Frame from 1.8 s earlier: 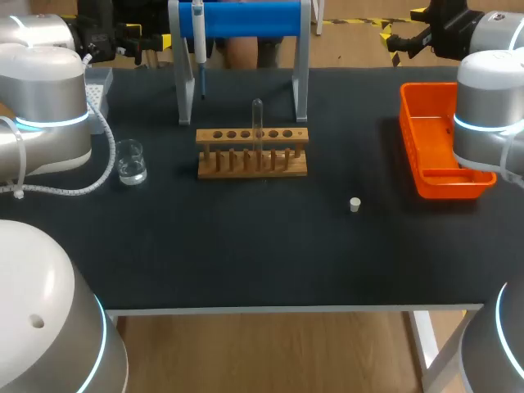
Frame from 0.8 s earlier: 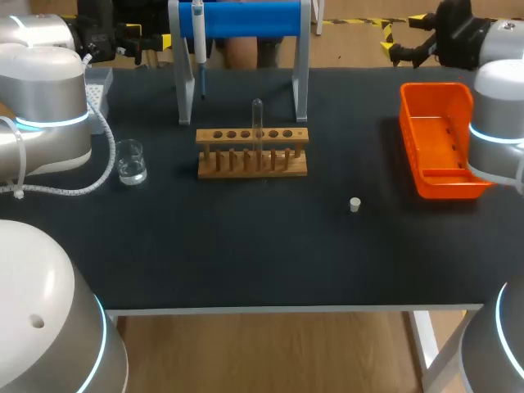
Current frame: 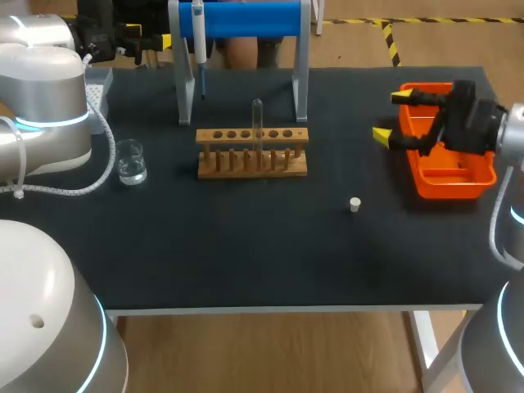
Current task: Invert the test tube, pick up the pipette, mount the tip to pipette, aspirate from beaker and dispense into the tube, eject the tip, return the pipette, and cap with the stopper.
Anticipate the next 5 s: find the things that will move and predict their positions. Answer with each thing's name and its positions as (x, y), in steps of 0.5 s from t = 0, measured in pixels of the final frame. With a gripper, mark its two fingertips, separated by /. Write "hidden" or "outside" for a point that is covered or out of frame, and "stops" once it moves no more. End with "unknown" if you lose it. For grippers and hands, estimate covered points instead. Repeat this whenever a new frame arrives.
robot's left gripper: (142, 29)/(168, 37) (141, 29)/(168, 37) (163, 48)/(191, 62) (182, 96)/(212, 117) (181, 113)/(211, 134) stops
robot's right gripper: (371, 130)/(387, 99) (375, 146)/(390, 113) (376, 146)/(391, 113) (376, 146)/(391, 113) (376, 146)/(391, 113) (369, 138)/(382, 105) (346, 114)/(350, 83) (316, 108)/(314, 79) (291, 117)/(288, 88) (270, 122)/(268, 95) (256, 125)/(254, 98)

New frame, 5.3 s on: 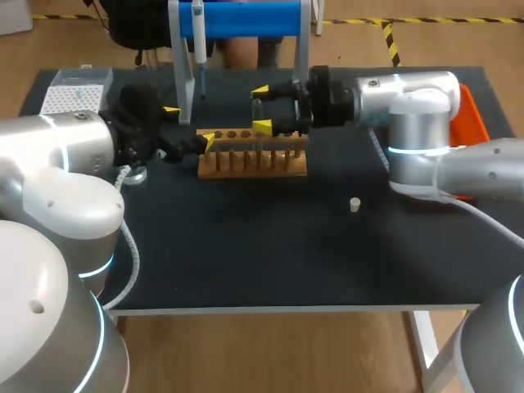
clear glass test tube: (258, 134) (258, 134) (258, 133) (258, 130) (258, 123) (259, 115) (260, 108) (264, 102) (266, 100) (275, 105) (283, 113)
robot's right gripper: (250, 125)/(248, 98) (245, 128)/(243, 101) (244, 120)/(243, 110) (244, 117)/(243, 111) (244, 109)/(243, 103) (244, 99)/(244, 93) (245, 93)/(245, 87) (249, 82)/(249, 75) (253, 81)/(253, 74) (261, 80)/(261, 76) (269, 78)/(269, 79)

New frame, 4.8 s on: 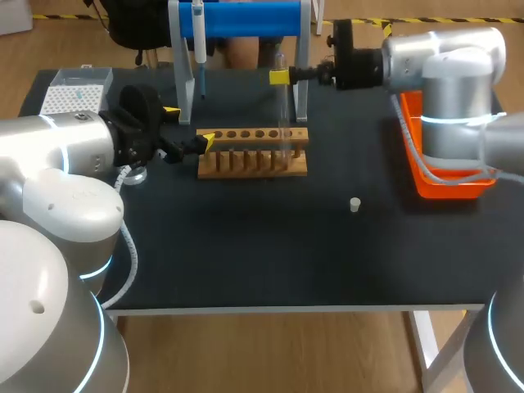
robot's left gripper: (181, 114)/(211, 135) (181, 114)/(211, 135) (181, 114)/(211, 135) (181, 114)/(211, 135) (181, 114)/(211, 135) (181, 114)/(211, 135) (190, 96)/(217, 130) (190, 91)/(210, 134) (200, 81)/(211, 128) (211, 78)/(214, 121) (228, 88)/(228, 127)
robot's right gripper: (267, 77)/(267, 76) (268, 83)/(269, 87) (268, 86)/(269, 94) stops

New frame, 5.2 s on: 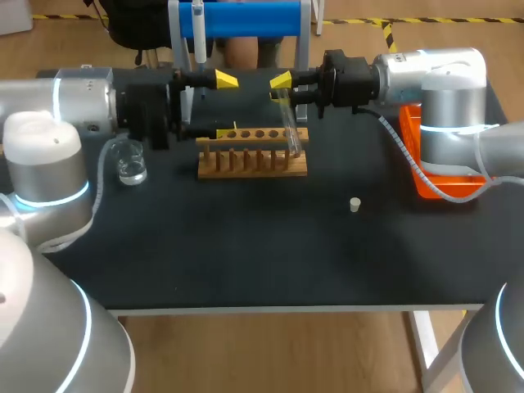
robot's left gripper: (238, 88)/(236, 126) (261, 95)/(259, 132) (282, 103)/(278, 139) (296, 107)/(292, 136) (298, 111)/(296, 132) (299, 116)/(297, 132) (298, 120)/(296, 129) stops
robot's right gripper: (268, 86)/(268, 94) (268, 86)/(268, 94) (268, 86)/(268, 94) (268, 86)/(268, 95) (268, 86)/(268, 94) (268, 86)/(268, 94) (268, 86)/(267, 94) (268, 80)/(267, 100) (268, 71)/(267, 108) (301, 78)/(302, 100) (303, 89)/(310, 91)

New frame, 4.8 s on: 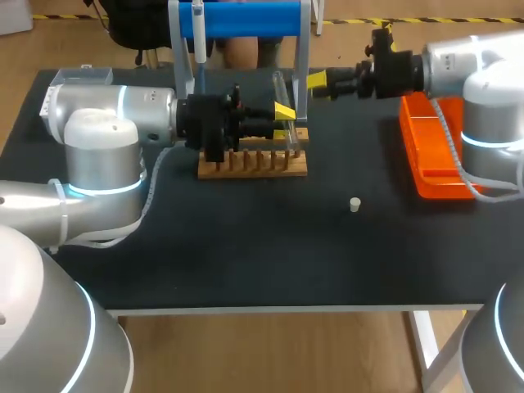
clear glass test tube: (286, 112) (286, 112) (286, 112) (286, 112) (286, 112) (286, 112) (286, 112) (286, 111) (287, 107) (286, 102) (284, 100)
robot's left gripper: (296, 119)/(295, 127) (296, 120)/(295, 127) (296, 120)/(295, 127) (296, 119)/(295, 127) (296, 119)/(294, 127) (296, 119)/(294, 127) (295, 119)/(294, 127) (295, 119)/(294, 127) (296, 120)/(294, 128) (292, 99)/(292, 109) (288, 94)/(288, 105)
robot's right gripper: (304, 82)/(308, 93) (303, 106)/(314, 95) (303, 132)/(312, 101) (295, 148)/(302, 112) (293, 143)/(305, 115) (291, 143)/(305, 117) (289, 152)/(302, 125) stops

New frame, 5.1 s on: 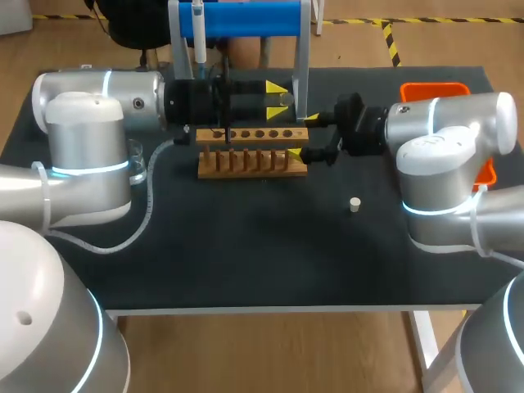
clear glass test tube: (283, 100) (274, 95) (272, 94) (268, 90) stops
robot's left gripper: (288, 94)/(288, 105) (282, 85)/(283, 95) (278, 80)/(281, 89) (276, 72)/(278, 80) (272, 74)/(274, 81) (271, 76)/(272, 83) stops

